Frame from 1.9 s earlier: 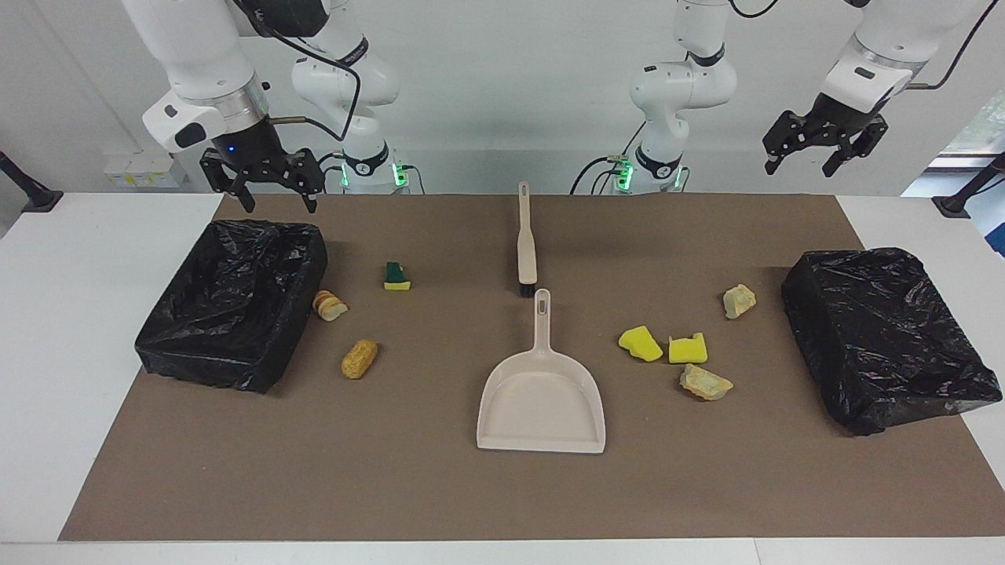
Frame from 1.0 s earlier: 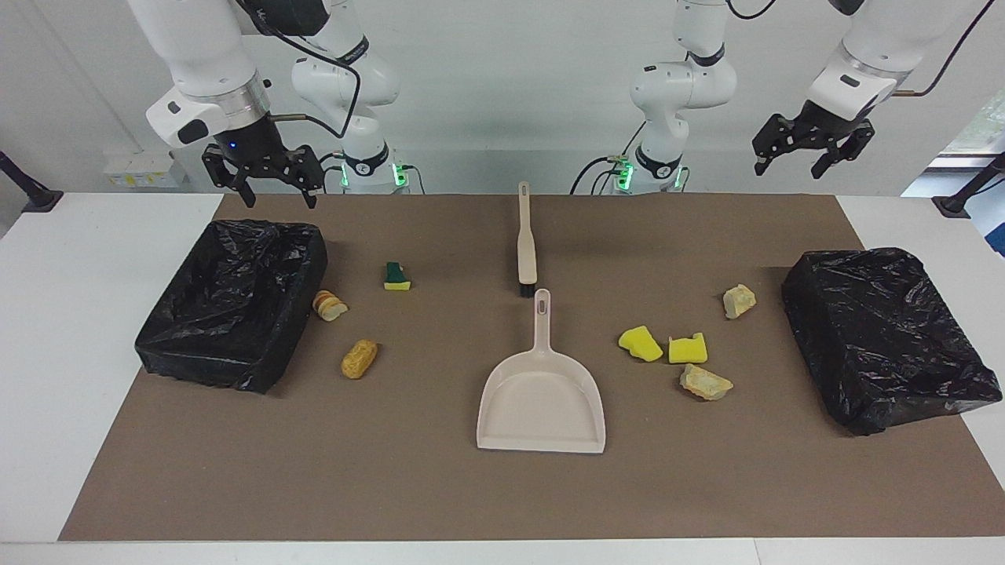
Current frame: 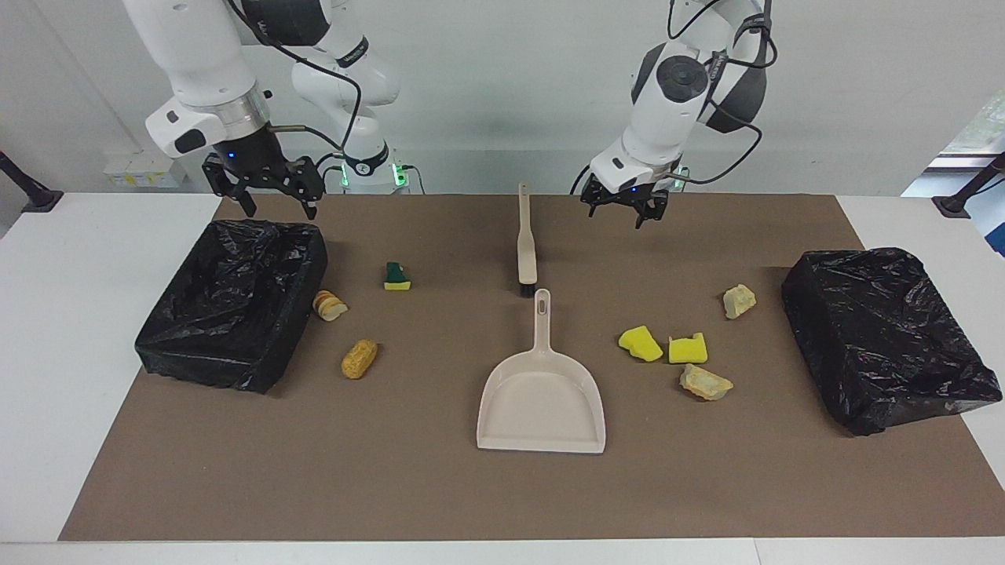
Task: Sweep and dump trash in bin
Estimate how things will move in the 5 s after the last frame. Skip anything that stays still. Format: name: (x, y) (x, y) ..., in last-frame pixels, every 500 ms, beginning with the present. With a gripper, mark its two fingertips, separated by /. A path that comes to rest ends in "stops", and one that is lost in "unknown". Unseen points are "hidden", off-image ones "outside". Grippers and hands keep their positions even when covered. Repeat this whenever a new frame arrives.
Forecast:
beige dustpan: (542, 392) (542, 392) (542, 392) (542, 392) (542, 392) (547, 392) (529, 380) (495, 361) (475, 345) (485, 337) (484, 331)
beige hand brush: (526, 246) (526, 246) hidden hidden (512, 246) hidden (611, 231) (659, 248) (729, 277) (755, 295) (751, 300)
pale bread chunk: (738, 301) (738, 301) (738, 301) (738, 301) (738, 301) (738, 301) (738, 301) (738, 301) (738, 302) (737, 306) (716, 312)
robot's left gripper: (595, 215)/(638, 225) (519, 215)/(557, 223) (498, 201)/(533, 209) (501, 207)/(532, 213) (516, 217)/(527, 218) (545, 204)/(556, 205) (582, 183)/(593, 183) (639, 207)/(650, 204) (706, 241)/(717, 237) (719, 268)/(729, 264) (696, 274)/(707, 271)
robot's right gripper: (252, 212)/(308, 215) (341, 274)/(395, 276) (443, 325)/(494, 328) (501, 330)/(548, 332) (526, 330)/(564, 329) (535, 329)/(555, 329) (521, 317)/(538, 317) (443, 285)/(459, 278) (408, 296)/(420, 285) (414, 309)/(422, 295) (416, 316)/(420, 302)

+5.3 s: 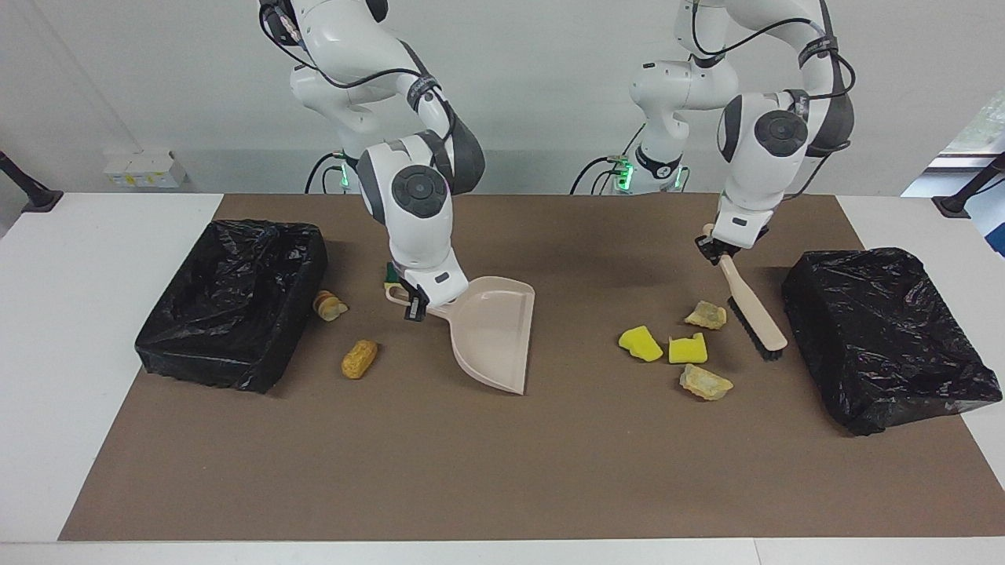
beige hand brush: (749, 303) (758, 313) (720, 342) (662, 339) (598, 320) (552, 296) (556, 279) (622, 275) (687, 271) (709, 275) (655, 293)
irregular yellow sponge piece: (639, 342) (639, 342) (637, 341) (605, 326) (569, 301) (557, 286) (564, 281) (559, 284) (553, 286) stops
rectangular yellow sponge piece: (688, 348) (688, 348) (685, 348) (634, 342) (574, 320) (525, 293) (499, 287) stops
pale bread chunk: (705, 381) (705, 381) (698, 381) (633, 373) (567, 349) (518, 322) (501, 318) stops
pale bread chunk: (705, 315) (705, 315) (705, 315) (705, 315) (705, 315) (705, 315) (705, 315) (705, 315) (705, 315) (690, 321) (638, 336)
robot's left gripper: (713, 263)/(725, 259) (730, 276)/(741, 273) (696, 303)/(708, 302) (647, 298)/(659, 299) (593, 280)/(604, 282) (542, 255)/(553, 258) (543, 230)/(555, 230) (630, 220)/(640, 215) (694, 230)/(702, 223) (670, 244)/(679, 239) (633, 258)/(643, 256)

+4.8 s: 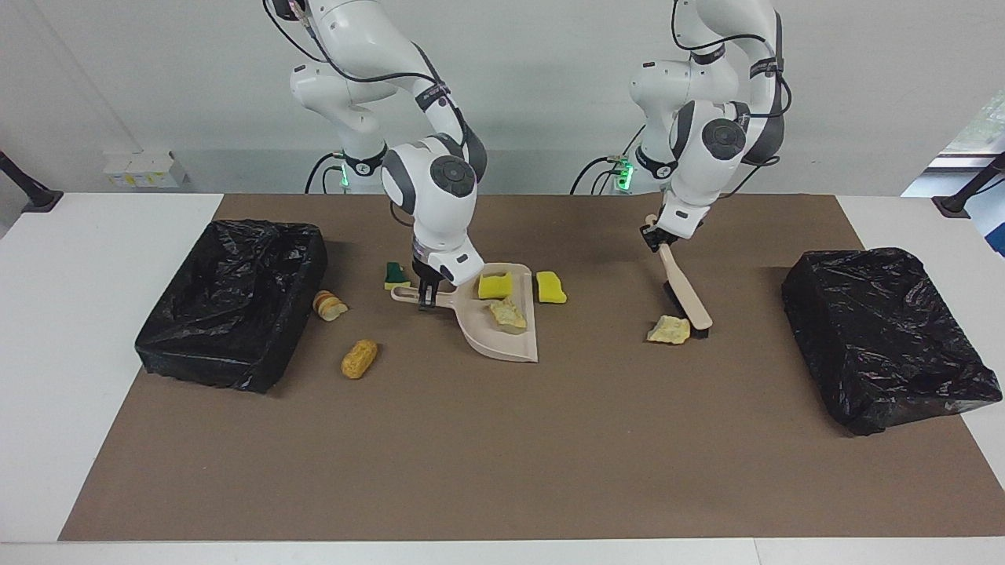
beige dustpan: (488, 309) (487, 311) (483, 311) (478, 314) (473, 317) (471, 317) (471, 314) (466, 316) (456, 316) (419, 310) (320, 285)
beige hand brush: (681, 284) (626, 299) (569, 291) (538, 278) (517, 269) (561, 283) (547, 283) (547, 283) (551, 282) (546, 266) (531, 245)
irregular yellow sponge piece: (550, 287) (549, 287) (545, 285) (529, 277) (515, 271) (521, 291) (517, 291) (500, 291) (483, 291) (448, 284) (354, 258)
rectangular yellow sponge piece: (495, 286) (493, 286) (491, 287) (486, 291) (482, 293) (481, 293) (479, 291) (465, 297) (448, 301) (412, 297) (313, 274)
pale bread chunk: (507, 315) (505, 316) (502, 317) (496, 318) (490, 319) (488, 319) (488, 316) (482, 318) (470, 320) (434, 314) (332, 286)
pale bread chunk: (669, 330) (604, 342) (546, 342) (519, 346) (496, 350) (493, 350) (493, 346) (488, 348) (477, 350) (440, 344) (336, 316)
robot's left gripper: (653, 251)/(663, 248) (607, 262)/(618, 262) (560, 256)/(570, 257) (508, 236)/(519, 238) (508, 229)/(519, 231) (541, 242)/(553, 242) (535, 244)/(545, 244) (504, 233)/(515, 234) (539, 251)/(550, 249) (525, 227)/(536, 226) (514, 211)/(524, 210)
robot's right gripper: (423, 310)/(424, 297) (421, 310)/(422, 297) (419, 310)/(420, 298) (416, 310)/(418, 298) (408, 311)/(410, 298) (406, 311)/(408, 298) (406, 311)/(407, 298) (405, 310)/(406, 298) (392, 312)/(395, 299) (353, 314)/(356, 300) (249, 292)/(255, 279)

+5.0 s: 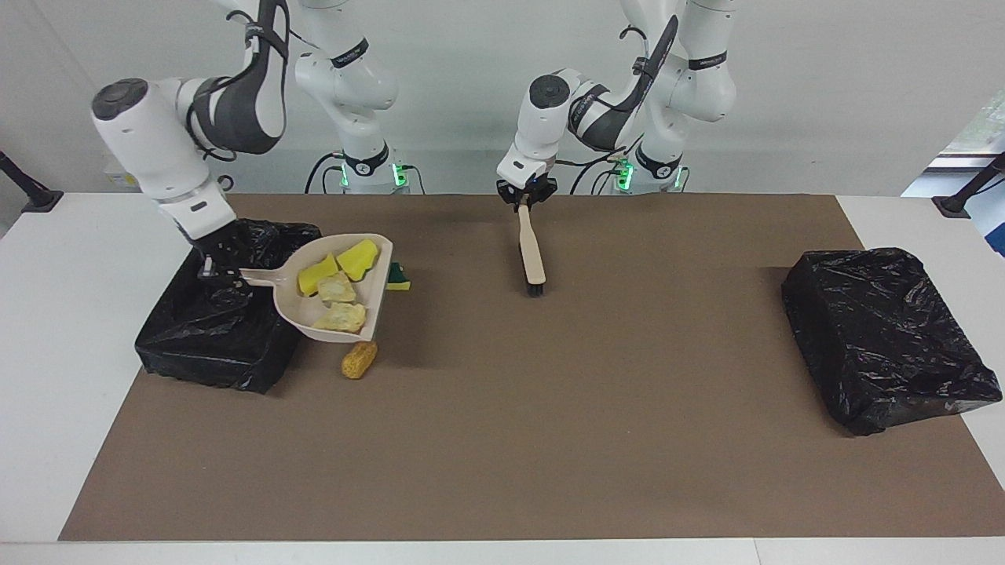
beige dustpan: (324, 286) (219, 267) (192, 269) (196, 275) (207, 274) (185, 273) (191, 272) (267, 279) (370, 301) (447, 339) (496, 371)
irregular yellow sponge piece: (358, 259) (257, 242) (233, 248) (240, 258) (276, 268) (278, 269) (276, 268) hidden (276, 268) stops
rectangular yellow sponge piece: (317, 275) (213, 251) (188, 249) (197, 256) (235, 267) (248, 277) (262, 285) hidden (269, 287) stops
pale bread chunk: (336, 287) (224, 267) (200, 273) (214, 284) (259, 301) (263, 310) (260, 313) hidden (259, 314) stops
pale bread chunk: (341, 317) (217, 297) (191, 303) (199, 314) (218, 315) (245, 330) (254, 336) stops
robot's left gripper: (514, 211)/(524, 210) (515, 218)/(534, 217) (551, 245)/(589, 239) (633, 264)/(675, 259) (719, 256)/(765, 257) (758, 236)/(811, 239) stops
robot's right gripper: (254, 293)/(259, 280) (136, 257)/(146, 245) (103, 242)/(115, 230) (107, 242)/(118, 229) (121, 234)/(132, 222) (95, 227)/(105, 213) (83, 222)/(95, 209) (165, 226)/(178, 214) (310, 238)/(328, 230) (423, 263)/(442, 261) (498, 308)/(516, 309)

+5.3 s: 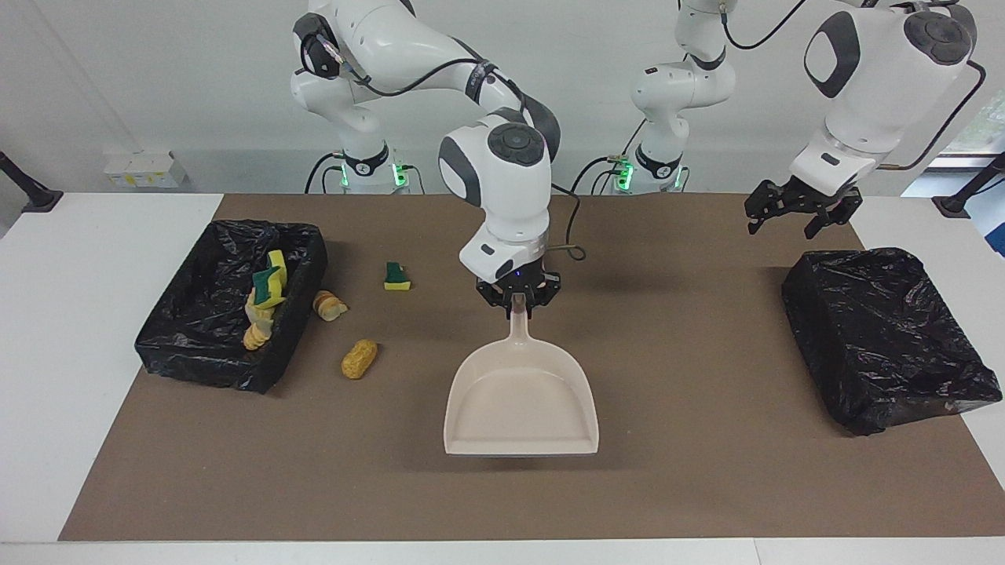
beige dustpan: (520, 388) (550, 392) (564, 388) stops
robot's left gripper: (755, 230)/(808, 234) (755, 230)/(807, 233) (755, 230)/(807, 233) (755, 230)/(807, 233) (755, 230)/(807, 233) (754, 231)/(806, 233) (750, 232)/(802, 235) (750, 235)/(802, 237) (699, 265)/(749, 268) (667, 279)/(715, 284) (610, 307)/(655, 306)
robot's right gripper: (510, 317)/(527, 317) (527, 324)/(543, 323) (543, 319)/(558, 317) (541, 322)/(556, 320) (527, 329)/(551, 327) (499, 320)/(545, 317) (484, 265)/(532, 263) (491, 214)/(533, 210) (502, 197)/(541, 195) (508, 208)/(545, 206) (514, 211)/(542, 211)

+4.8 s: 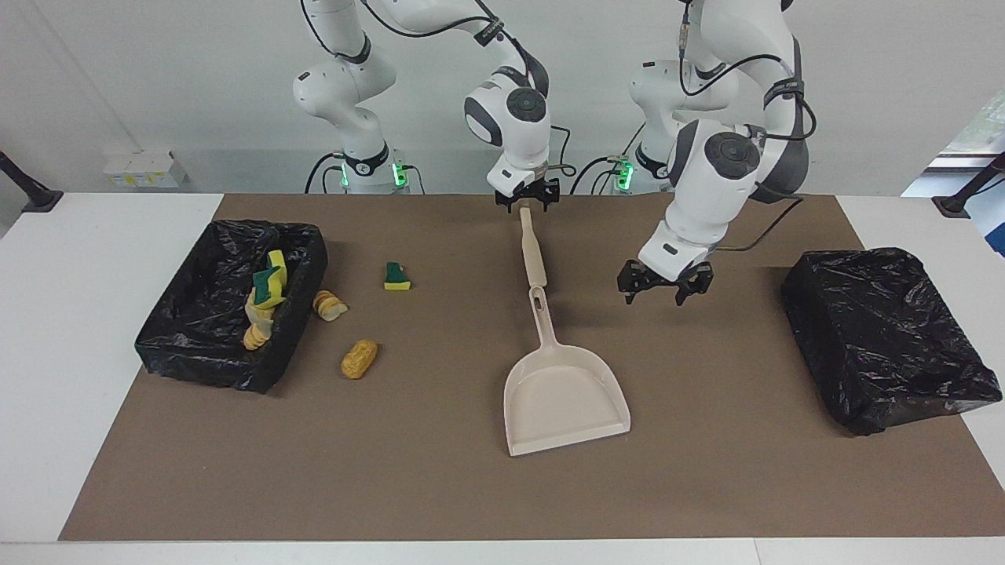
beige dustpan: (564, 391) (564, 391) (564, 391) (564, 391) (567, 394) (594, 397) (622, 397) (616, 386) (575, 341) (546, 308) (531, 299)
beige hand brush: (532, 250) (525, 250) (518, 243) (492, 233) (422, 257) (351, 278) (333, 275) (338, 275) (380, 281) (373, 275) (349, 265)
striped croissant piece: (328, 306) (328, 306) (328, 306) (328, 306) (328, 306) (328, 306) (328, 306) (336, 307) (376, 313) (385, 315) (385, 315)
robot's left gripper: (631, 301)/(677, 302) (570, 304)/(613, 302) (521, 301)/(563, 299) (525, 318)/(556, 314) (534, 324)/(548, 321) (565, 325)/(579, 323) (629, 315)/(645, 319) (661, 321)/(674, 330) (639, 300)/(647, 313) (606, 272)/(612, 284) (590, 261)/(596, 273)
robot's right gripper: (511, 211)/(544, 210) (517, 214)/(535, 215) (521, 209)/(532, 210) (498, 195)/(508, 197) (429, 212)/(440, 214) (362, 232)/(374, 235) (338, 230)/(349, 234) (340, 230)/(351, 234) (387, 239)/(398, 240) (384, 228)/(395, 230) (365, 219)/(375, 223)

